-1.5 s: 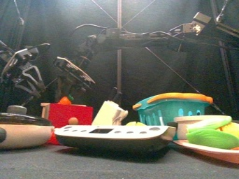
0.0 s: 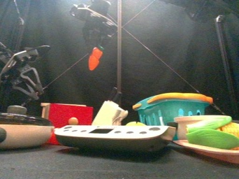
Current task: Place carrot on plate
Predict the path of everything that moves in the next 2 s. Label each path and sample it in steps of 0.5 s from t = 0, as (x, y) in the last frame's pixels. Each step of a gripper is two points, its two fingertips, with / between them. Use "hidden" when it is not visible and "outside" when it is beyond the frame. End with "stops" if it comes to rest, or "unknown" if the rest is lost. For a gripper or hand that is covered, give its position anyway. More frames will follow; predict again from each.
orange toy carrot: (95, 58) (116, 49) (149, 49) (204, 67) hidden
left gripper: (43, 93)/(38, 99) (43, 92)/(38, 99) (44, 91)/(39, 98) (45, 90)/(40, 96) (48, 86)/(44, 92)
right gripper: (93, 50)/(100, 52) (114, 42)/(122, 43) (146, 44)/(156, 43) (198, 61)/(212, 59) outside

